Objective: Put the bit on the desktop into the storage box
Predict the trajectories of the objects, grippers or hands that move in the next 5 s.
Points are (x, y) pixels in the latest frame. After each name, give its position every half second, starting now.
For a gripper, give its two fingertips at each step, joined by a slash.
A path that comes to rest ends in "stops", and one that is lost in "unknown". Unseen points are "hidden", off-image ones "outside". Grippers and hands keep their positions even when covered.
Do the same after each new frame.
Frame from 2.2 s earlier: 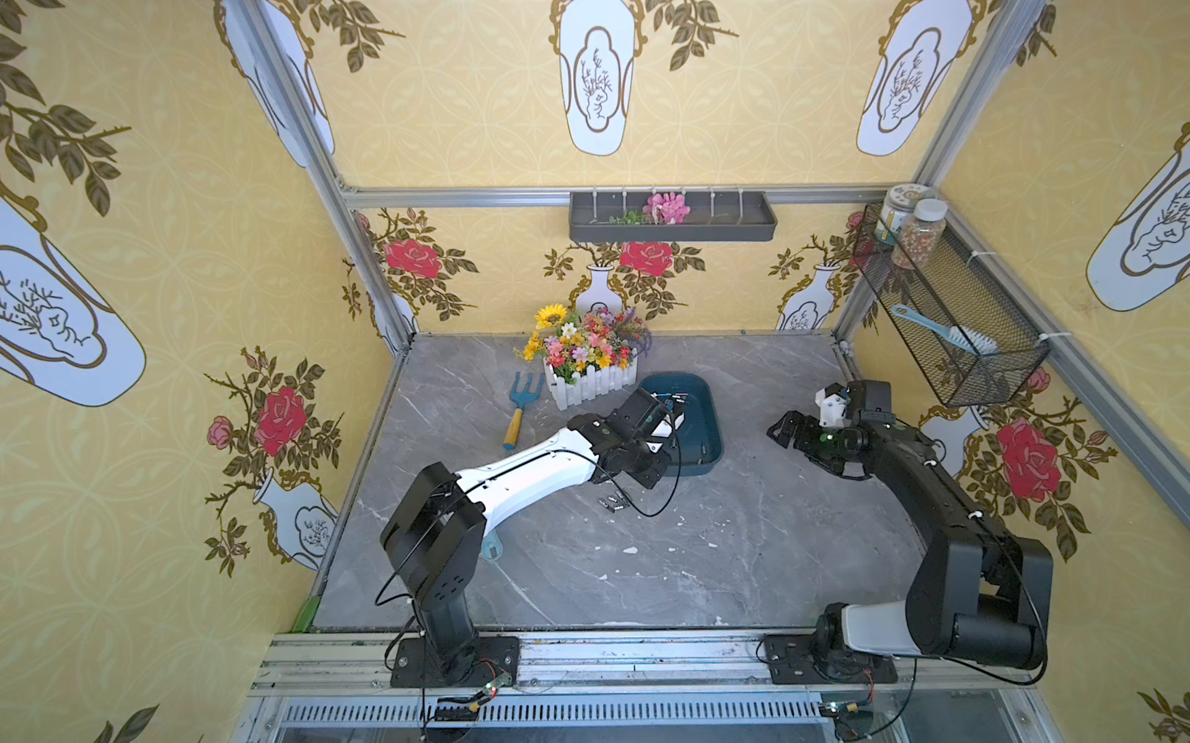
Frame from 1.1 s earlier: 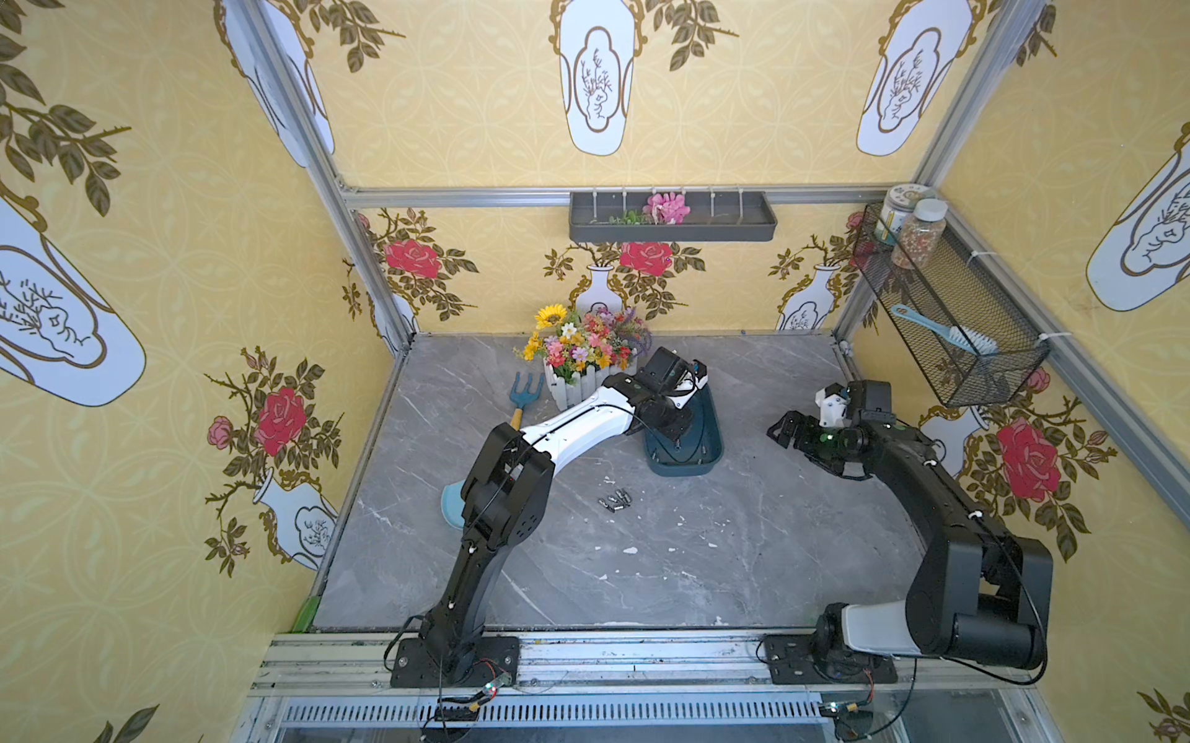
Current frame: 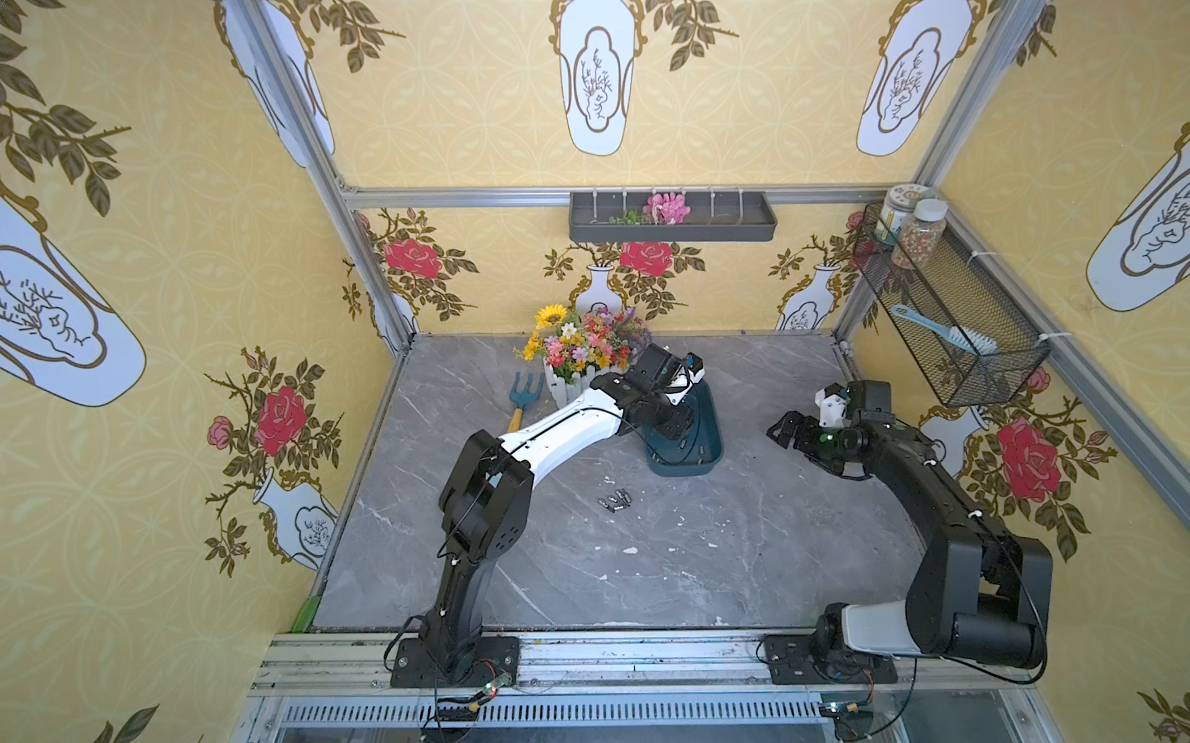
robot's left gripper: (671, 407)/(692, 423) (632, 402)/(664, 419) (567, 421)/(609, 427) (529, 441)/(571, 433) (493, 452)/(533, 432) (461, 461)/(500, 433) stops
robot's right gripper: (769, 432)/(805, 452) (768, 431)/(803, 451) (761, 431)/(796, 449) (714, 427)/(752, 434) (633, 451)/(672, 438) (595, 488)/(624, 468) (595, 504)/(614, 488) (597, 509)/(608, 499) stops

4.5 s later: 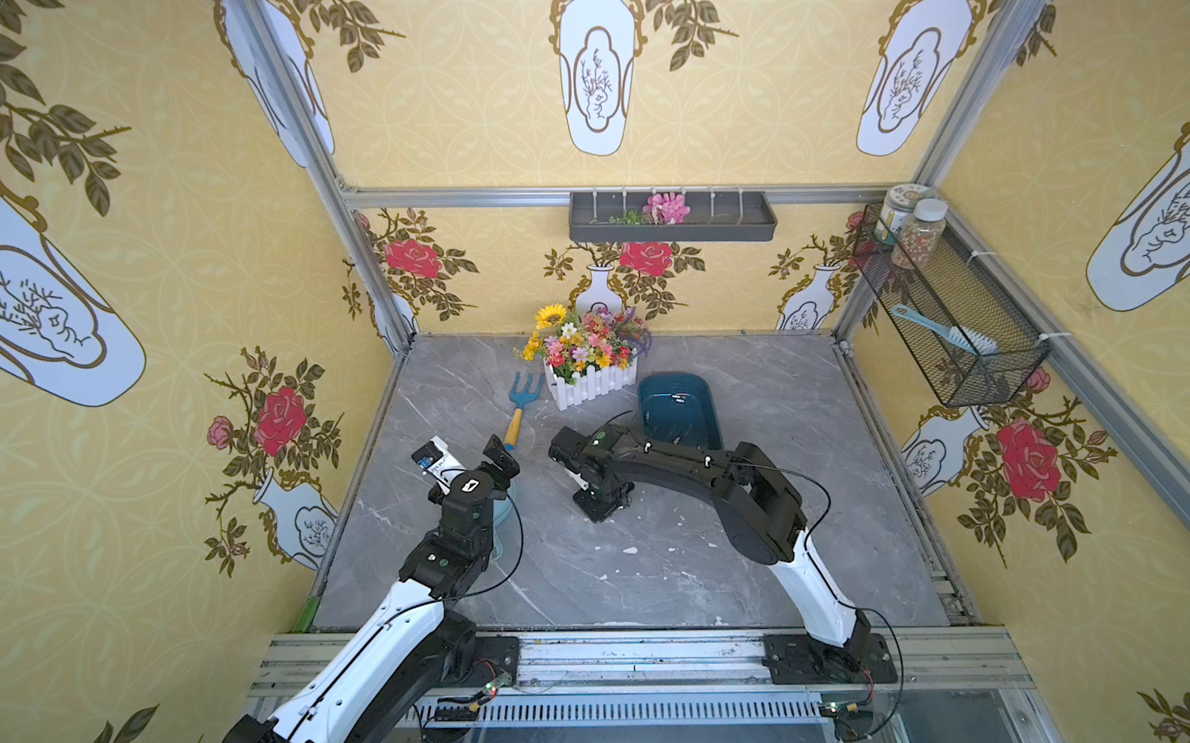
robot's left gripper: (456, 466)/(495, 437) (457, 465)/(497, 436) (468, 459)/(509, 435) (482, 454)/(525, 435) (492, 453)/(535, 436) (497, 451)/(540, 436) (499, 451)/(542, 436) (499, 449)/(542, 434) (515, 448)/(559, 439) (573, 466)/(603, 471) (607, 490)/(630, 501)
robot's right gripper: (600, 514)/(607, 507) (601, 510)/(605, 507) (604, 485)/(609, 481) (645, 446)/(650, 443) (683, 445)/(689, 443) (694, 447)/(699, 446) (696, 448)/(701, 447) (693, 447)/(705, 444) (702, 444)/(727, 438) (744, 438)/(787, 439) (767, 436)/(809, 451)

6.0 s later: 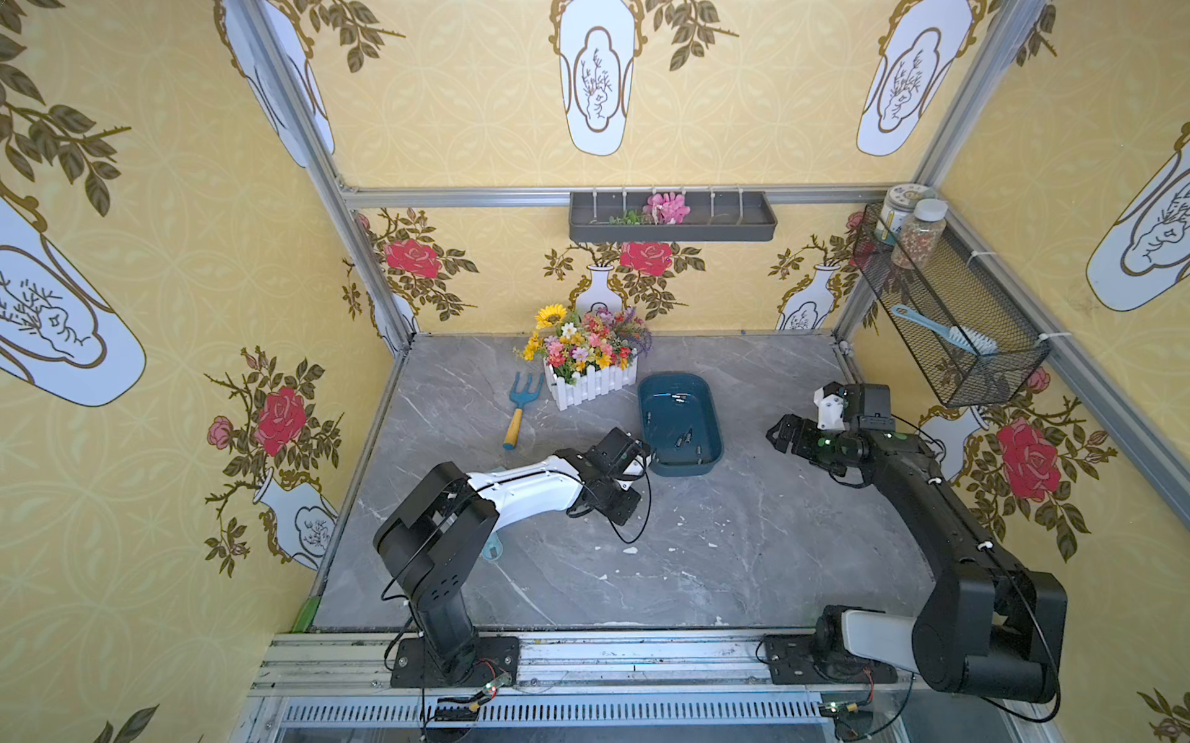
robot's left gripper: (619, 502)/(634, 512) (620, 503)/(632, 512) (619, 507)/(630, 515) (624, 508)/(628, 511) (628, 506)/(632, 509) (657, 461)/(660, 463) (684, 413)/(687, 415) (686, 410)/(689, 412) (683, 406)/(693, 414) (664, 393)/(690, 411) (600, 405)/(635, 418)
robot's right gripper: (768, 434)/(807, 452) (768, 434)/(806, 452) (768, 434)/(806, 452) (769, 432)/(807, 449) (770, 431)/(808, 449) (770, 431)/(807, 449) (769, 432)/(807, 450) (769, 433)/(806, 451) (768, 434)/(806, 452) (767, 434)/(804, 452) (743, 439)/(780, 453)

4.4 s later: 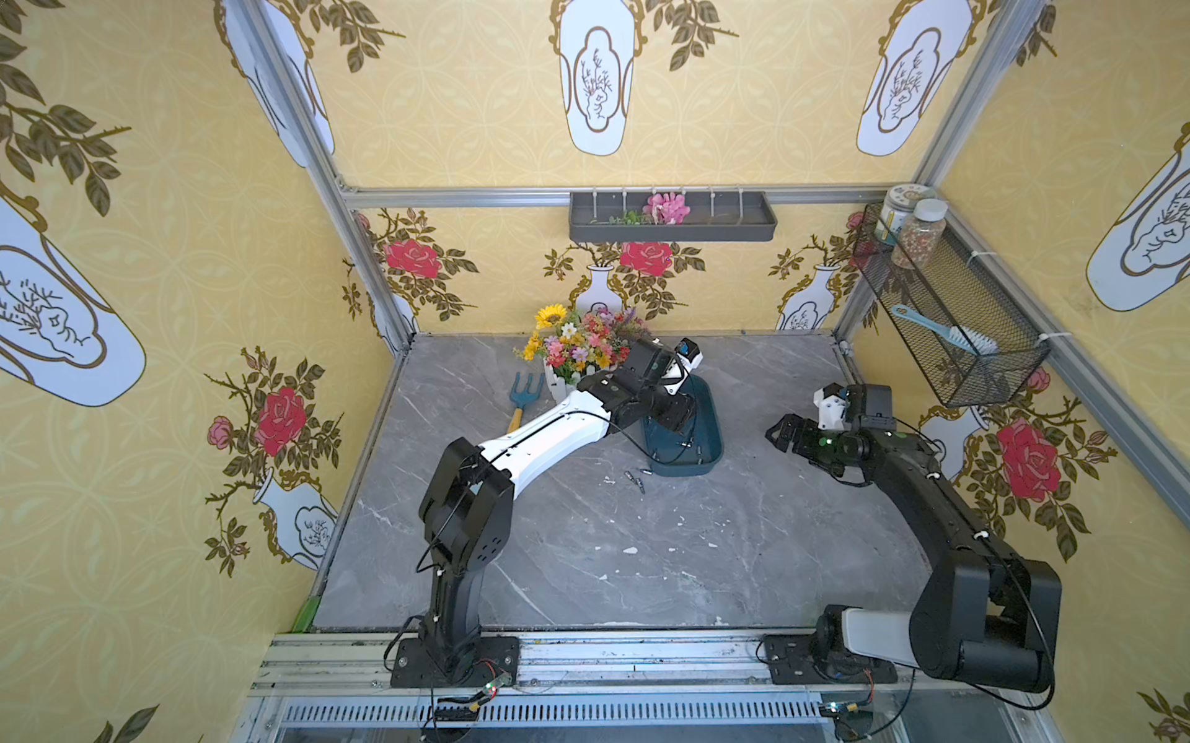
robot's left gripper: (673, 393)/(697, 409) (619, 400)/(655, 417) (550, 424)/(583, 424) (509, 438)/(538, 422) (499, 442)/(529, 424) stops
robot's right gripper: (768, 434)/(805, 452) (758, 437)/(794, 453) (684, 441)/(723, 443) (616, 459)/(651, 445) (609, 469)/(630, 458) (613, 476)/(630, 468) (619, 481)/(632, 474) (620, 483)/(629, 478) (621, 482)/(626, 479) (618, 469)/(623, 466) (652, 439)/(657, 438)

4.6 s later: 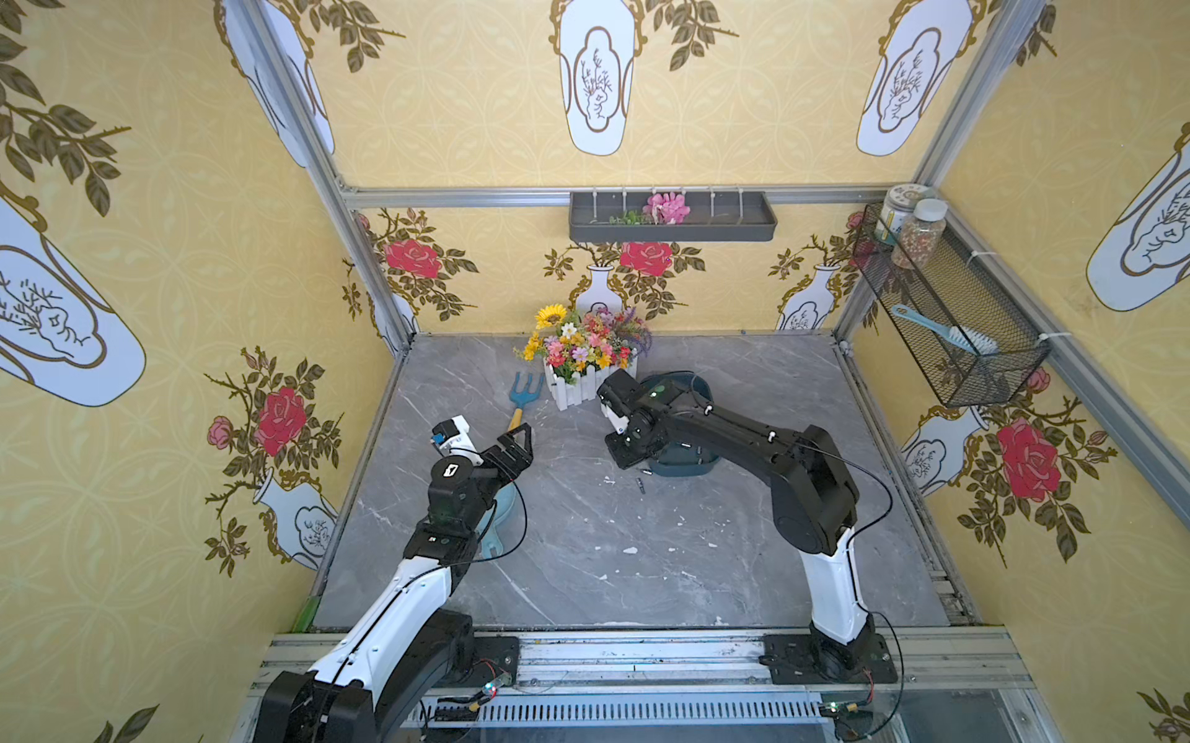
robot's right gripper: (623, 458)/(628, 456) (664, 436)/(670, 435) (685, 433)/(690, 432) (686, 434)/(692, 433) (684, 431)/(703, 427) (676, 426)/(719, 416) (637, 459)/(680, 442) (615, 488)/(649, 473) (623, 491)/(645, 482) (634, 490)/(650, 483) (632, 489)/(644, 484)

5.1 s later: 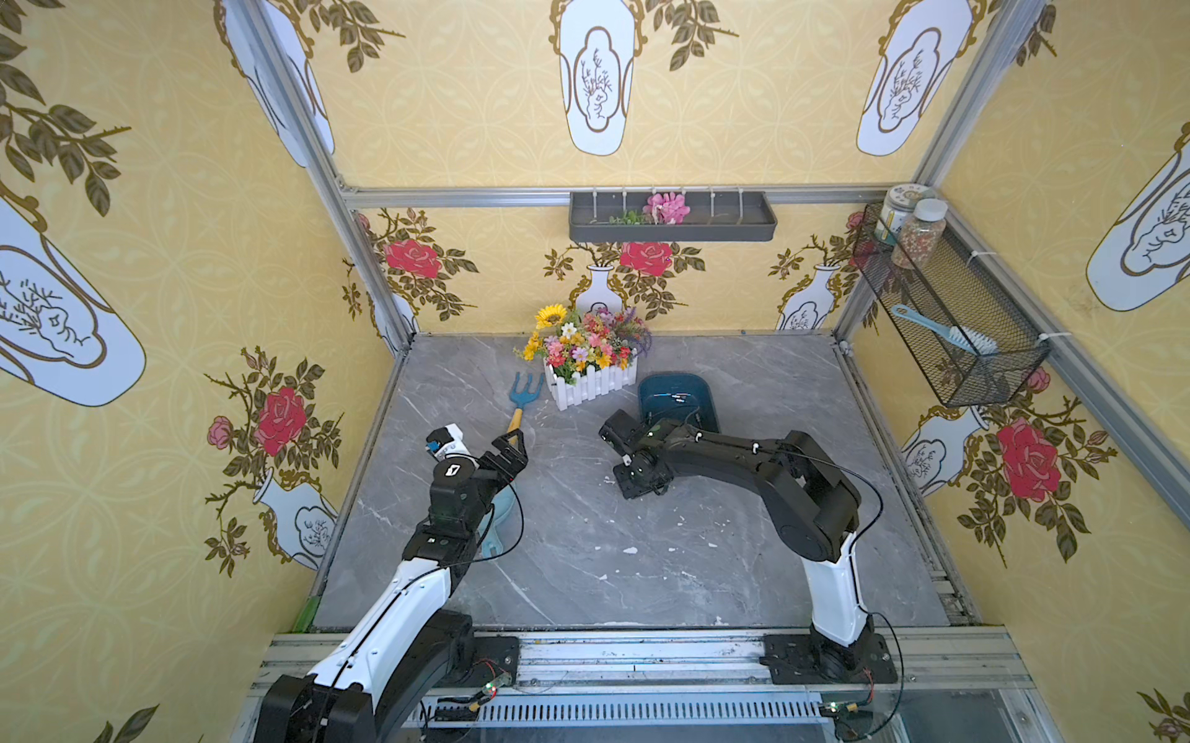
robot's right gripper: (632, 488)/(643, 484) (632, 485)/(637, 483) (629, 475)/(634, 473) (650, 442)/(656, 440) (681, 431)/(686, 430) (682, 431)/(688, 430) (681, 431)/(688, 430) (676, 431)/(693, 428) (648, 430)/(674, 423) (603, 458)/(627, 447) (610, 469)/(634, 459)

